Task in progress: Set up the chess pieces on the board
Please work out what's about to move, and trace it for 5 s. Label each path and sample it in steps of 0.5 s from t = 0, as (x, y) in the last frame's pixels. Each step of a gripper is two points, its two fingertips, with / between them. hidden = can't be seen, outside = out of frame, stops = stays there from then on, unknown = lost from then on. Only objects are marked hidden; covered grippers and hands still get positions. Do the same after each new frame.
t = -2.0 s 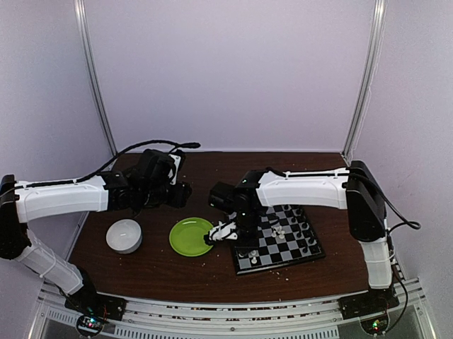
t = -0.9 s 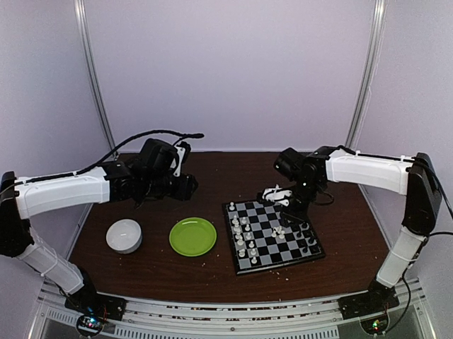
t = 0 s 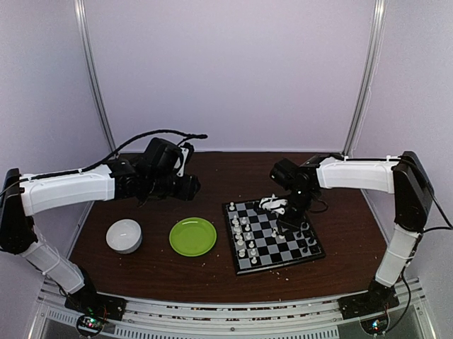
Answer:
white chess rook: (282, 234) (282, 234) (282, 234) (280, 235) (261, 246) (250, 254) (246, 260) stops
right gripper: (278, 232)/(285, 235) (279, 233)/(285, 235) (279, 234)/(284, 235) (278, 234)/(282, 236) (259, 245)/(263, 246) (248, 253)/(252, 254) (244, 258)/(248, 260) stops

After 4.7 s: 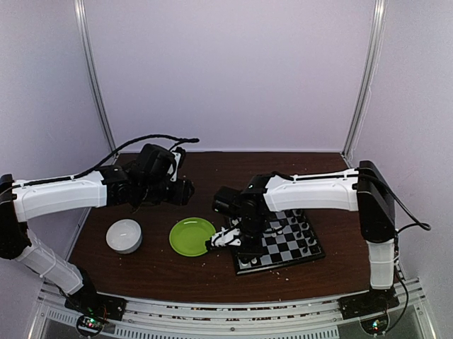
white chess pawn: (280, 230) (280, 230) (280, 230) (280, 230) (280, 230) (280, 230) (280, 230) (280, 230) (280, 230) (280, 228) (259, 202)
right gripper: (241, 260)/(248, 261) (241, 259)/(248, 261) (241, 258)/(248, 260) (275, 216)/(281, 220) (276, 222)/(282, 224) (277, 226)/(283, 228) (277, 228)/(283, 230) (277, 229)/(282, 230) (278, 229)/(282, 230) (278, 227)/(282, 228) (258, 200)/(262, 202)

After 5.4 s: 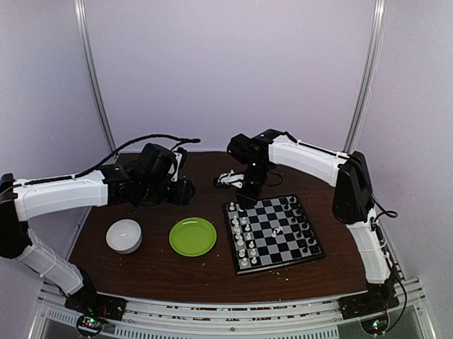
left gripper: (187, 205)/(195, 191) (187, 206)/(195, 192) (188, 207)/(196, 193) (188, 208)/(196, 193) (188, 208)/(196, 194) (190, 208)/(198, 195) (224, 211)/(234, 200) (267, 222)/(275, 213) (271, 233)/(278, 227) (271, 235)/(278, 231) (272, 235)/(278, 231)
right gripper: (239, 207)/(243, 208) (239, 210)/(243, 211) (240, 211)/(244, 212) (240, 211)/(244, 213) (239, 212)/(245, 213) (254, 203)/(260, 206) (285, 196)/(291, 199) (313, 196)/(318, 199) (313, 199)/(317, 202) (311, 200)/(315, 203) (310, 202)/(314, 205)

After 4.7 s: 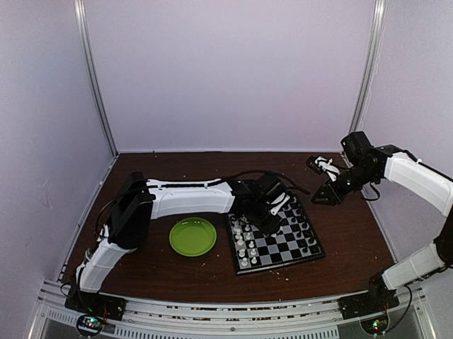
white chess pawn: (274, 234) hidden hidden hidden hidden (249, 199) (244, 199) (242, 201) (241, 205) stops
left gripper: (271, 235)/(278, 231) (272, 235)/(277, 232) (272, 235)/(276, 232) (272, 236)/(276, 233) (270, 238)/(275, 235) (252, 207)/(256, 205) (242, 199)/(246, 197) (240, 201)/(244, 199) (239, 205)/(243, 203) stops
right gripper: (311, 201)/(315, 203) (310, 203)/(314, 205) (310, 204)/(314, 207) (309, 204)/(314, 207) (309, 205)/(314, 208) (309, 207)/(313, 209) stops

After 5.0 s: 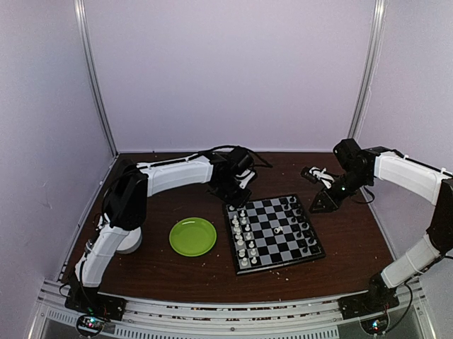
white chess knight: (278, 230) (278, 230) (278, 230) (278, 230) hidden hidden hidden hidden (276, 197) (281, 189) (287, 189)
left gripper: (237, 208)/(243, 205) (238, 201)/(246, 198) (247, 193)/(256, 189) (272, 222)/(280, 216) (272, 236)/(279, 230) (274, 235)/(279, 229) (275, 232)/(279, 229) (273, 223)/(277, 220) (273, 201)/(276, 198) (279, 193)/(281, 190) (284, 193)/(286, 190)
right gripper: (309, 210)/(313, 213) (309, 210)/(313, 213) (310, 208)/(314, 211) (316, 203)/(320, 206) (316, 203)/(320, 206) (316, 203)/(320, 206) (316, 203)/(320, 206) (311, 200)/(315, 203) (300, 195)/(304, 199) (295, 193)/(299, 199) (291, 191)/(295, 198)

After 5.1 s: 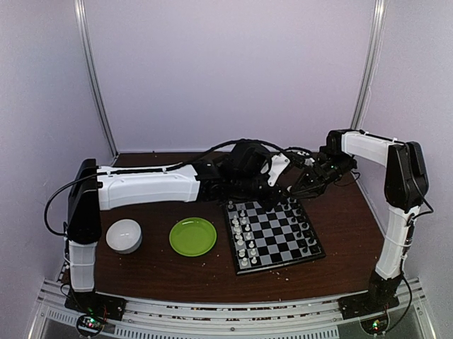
white chess knight: (289, 189) hidden hidden (281, 180) (253, 176) (234, 194) (231, 204) (231, 209) (231, 212) stops
left gripper: (286, 194)/(288, 191) (287, 196)/(289, 192) (279, 202)/(284, 192) (243, 205)/(251, 194) (193, 191)/(203, 174) (185, 194)/(194, 175) (182, 199)/(191, 179) (181, 201)/(190, 182) (182, 202)/(191, 183) (183, 199)/(192, 180) (184, 195)/(193, 177)
right gripper: (290, 191)/(294, 198) (289, 193)/(292, 196) (288, 190)/(290, 193) (281, 178)/(283, 182) (253, 174)/(256, 177) (233, 192)/(237, 194) (230, 202)/(234, 204) (229, 207)/(233, 209) (229, 210)/(233, 213) (234, 201)/(239, 203) (241, 186)/(245, 189)

